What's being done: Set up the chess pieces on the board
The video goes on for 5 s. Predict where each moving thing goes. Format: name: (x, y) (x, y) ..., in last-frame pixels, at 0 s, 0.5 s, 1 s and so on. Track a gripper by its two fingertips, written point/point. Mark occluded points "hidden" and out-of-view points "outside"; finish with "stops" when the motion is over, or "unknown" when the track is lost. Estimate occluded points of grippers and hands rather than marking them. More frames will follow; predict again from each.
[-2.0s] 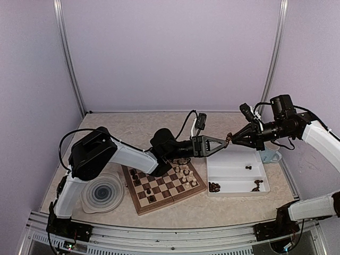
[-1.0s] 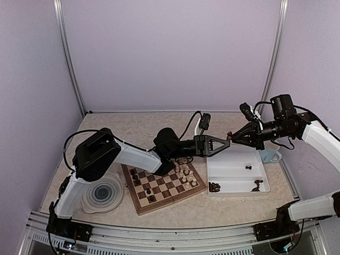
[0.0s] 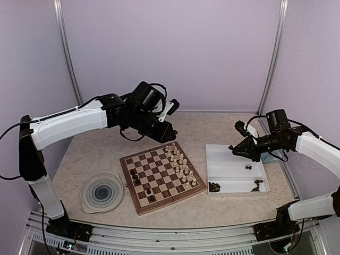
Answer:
tall dark chess piece: (175, 134) hidden hidden hidden hidden (143, 178) stops
dark chess piece: (232, 149) (231, 149) (231, 150) (231, 150) (231, 150) (229, 150) (224, 150) (219, 150) (212, 149) (208, 148) (208, 149)
robot's left gripper: (171, 137)/(174, 139) (143, 167)/(146, 170) (142, 171)/(144, 174) (143, 176)/(145, 179) (143, 174)/(145, 180) (145, 167)/(148, 174) (135, 147)/(143, 154) (150, 140)/(159, 144) (199, 140)/(206, 139) (205, 145)/(209, 144) (205, 148)/(210, 146)
robot's right gripper: (234, 152)/(234, 150) (233, 152)/(233, 151) (233, 153)/(233, 152) (233, 154)/(233, 152) (232, 154)/(233, 152) (232, 154)/(233, 153) (234, 160)/(235, 159) (232, 164)/(232, 162) (212, 151)/(212, 149) stops

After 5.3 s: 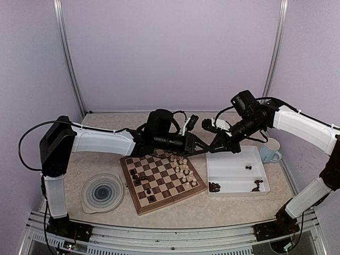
dark chess piece: (209, 149) (211, 139) (216, 128) (218, 126) (214, 119) (193, 123) (170, 146) (148, 173) (140, 190) (139, 187) (138, 186)
robot's left gripper: (208, 150)/(210, 150) (206, 144)/(207, 143) (212, 127)/(212, 126) (214, 129)/(215, 128) (214, 126)/(215, 125) (158, 103)/(171, 100) (87, 106)/(107, 102) (83, 105)/(102, 100) stops
robot's right gripper: (210, 151)/(210, 149) (231, 119)/(232, 112) (225, 129)/(220, 127) (221, 129)/(218, 128) (219, 123)/(218, 123) (201, 119)/(201, 117) (157, 163)/(156, 160) (144, 184)/(143, 182) (143, 189)/(142, 187) (142, 187)/(142, 185) (142, 188)/(141, 184)

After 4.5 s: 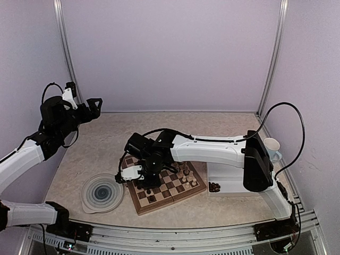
tall dark chess piece: hidden hidden hidden hidden (143, 178) (143, 178) (143, 178) (143, 178) (151, 173) (154, 153) (156, 145)
robot's left gripper: (84, 105)/(101, 100) (84, 105)/(101, 100) (84, 105)/(101, 100) (85, 106)/(101, 101) (86, 106)/(102, 101) (86, 106)/(101, 101) (87, 106)/(102, 102) (87, 106)/(102, 102) (88, 105)/(103, 101) (115, 110)/(124, 107) (146, 135)/(150, 133)
robot's right gripper: (142, 187)/(142, 185) (142, 188)/(141, 184) (142, 189)/(141, 183) (148, 173)/(147, 165) (146, 172)/(146, 163) (146, 181)/(146, 171) (146, 183)/(146, 176) (146, 181)/(146, 178) (153, 175)/(153, 173) (158, 155)/(158, 152) (161, 144)/(161, 141)

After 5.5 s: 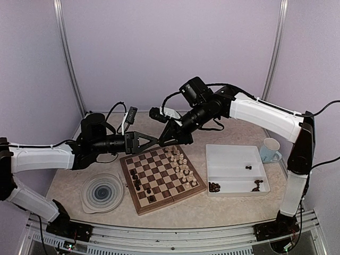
tall dark chess piece: (158, 142) (156, 144) (153, 147) hidden hidden hidden hidden hidden hidden (142, 192) (142, 192)
robot's left gripper: (154, 140)/(157, 140) (157, 141)/(158, 141) (150, 142)/(152, 143) (143, 179)/(145, 181) (143, 189)/(145, 192) (142, 191)/(144, 193) (142, 189)/(145, 192) (142, 189)/(145, 193) (145, 177)/(152, 184) (147, 140)/(157, 146) (150, 138)/(160, 144)
robot's right gripper: (161, 145)/(160, 142) (161, 147)/(160, 144) (193, 141)/(194, 131) (213, 142)/(217, 134) (213, 143)/(216, 135) (212, 145)/(215, 138) (212, 146)/(215, 138) (212, 146)/(215, 139) (213, 148)/(216, 141) (221, 174)/(222, 168) (239, 165)/(240, 161)

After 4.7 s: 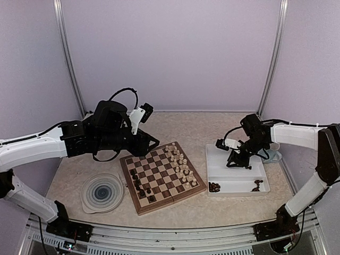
dark pawn: (249, 168) (249, 168) (248, 168) (248, 168) (245, 159) (229, 139) (208, 134) (201, 139) (172, 147) (149, 171) hidden
robot's left gripper: (149, 137)/(158, 143) (150, 140)/(160, 146) (151, 143)/(160, 149) (150, 145)/(160, 151) (151, 146)/(160, 151) (180, 134)/(187, 134) (201, 136)/(205, 134) (204, 136)/(205, 136) (171, 142)/(172, 143) (146, 170)/(148, 171) (148, 174)/(149, 175)
robot's right gripper: (228, 166)/(229, 161) (245, 168)/(246, 163) (251, 170)/(252, 165) (249, 173)/(251, 167) (249, 170)/(250, 168) (228, 136)/(228, 133) (206, 141)/(206, 138) (206, 142)/(206, 138) (223, 159)/(225, 148) (224, 160)/(227, 150) (224, 161)/(227, 150)

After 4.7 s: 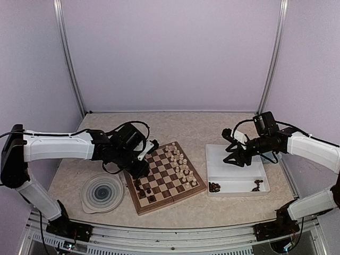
dark pawn: (146, 176) hidden (147, 185) stops
robot's left gripper: (147, 171)/(148, 172) (148, 177)/(150, 178) (148, 182)/(150, 183) (147, 182)/(150, 185) (150, 167)/(157, 173) (164, 140)/(173, 146) (168, 138)/(177, 144) (170, 138)/(179, 144) (172, 141)/(180, 147) (171, 143)/(179, 149) (170, 144)/(179, 150)
robot's right gripper: (224, 161)/(227, 150) (224, 162)/(227, 152) (224, 162)/(227, 152) (224, 162)/(227, 152) (227, 164)/(229, 155) (252, 176)/(254, 171) (261, 186)/(262, 181) (258, 190)/(259, 183) (249, 180)/(250, 175) (253, 185)/(255, 178) (254, 189)/(255, 185)

